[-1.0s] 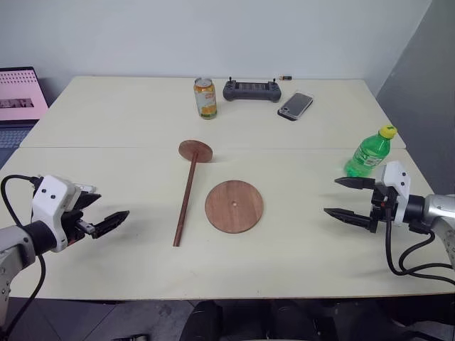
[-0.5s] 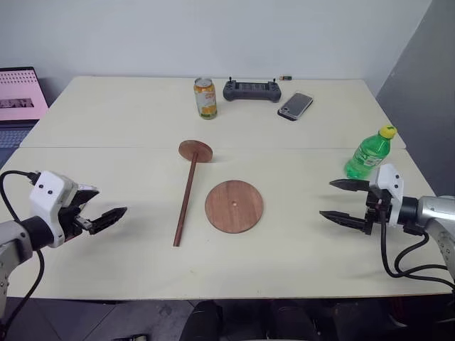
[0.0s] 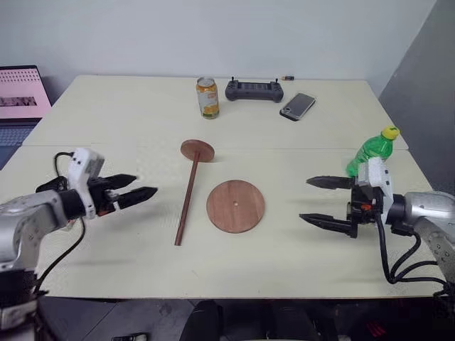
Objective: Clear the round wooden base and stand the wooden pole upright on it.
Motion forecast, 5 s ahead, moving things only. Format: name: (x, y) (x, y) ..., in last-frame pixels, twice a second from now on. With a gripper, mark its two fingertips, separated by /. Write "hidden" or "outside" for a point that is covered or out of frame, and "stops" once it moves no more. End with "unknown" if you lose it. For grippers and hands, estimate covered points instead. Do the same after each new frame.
wooden pole with round top: (190, 185) (190, 185) (190, 184) (190, 183) (190, 165) (199, 112) (219, 121) (231, 123) (243, 126) (248, 133) (244, 137)
left gripper: (158, 189)/(137, 178) (187, 180)/(178, 177) (195, 181)/(188, 179) (200, 182)/(194, 181) (202, 168)/(197, 167) (212, 125)/(207, 121) (230, 135)/(225, 130) (242, 138)/(237, 133) (255, 140)/(250, 135) (259, 146)/(255, 141) (256, 149)/(251, 145)
right gripper: (299, 215)/(306, 181) (282, 222)/(289, 188) (280, 226)/(286, 191) (280, 231)/(284, 193) (281, 232)/(284, 193) (283, 228)/(287, 189) (278, 227)/(286, 190) (278, 226)/(287, 190) (278, 225)/(288, 191) (280, 227)/(290, 193) (282, 230)/(291, 196)

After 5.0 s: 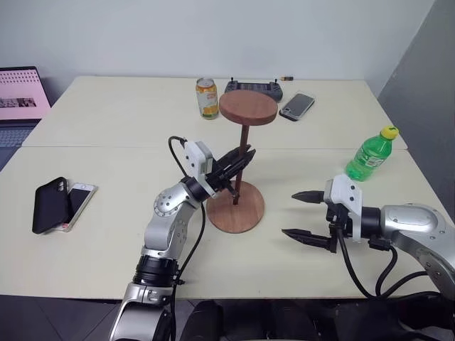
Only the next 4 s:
wooden pole with round top: (244, 137) (245, 139) (246, 142) (243, 144) (237, 146) (232, 149) (228, 149) (225, 149) (223, 149)
left gripper: (256, 149)/(251, 145) (257, 151)/(252, 147) (257, 154)/(252, 149) (255, 156)/(250, 151) (251, 159)/(246, 154) (247, 162)/(242, 157) (237, 197)/(227, 187) (245, 203)/(231, 185) (197, 207)/(185, 190)

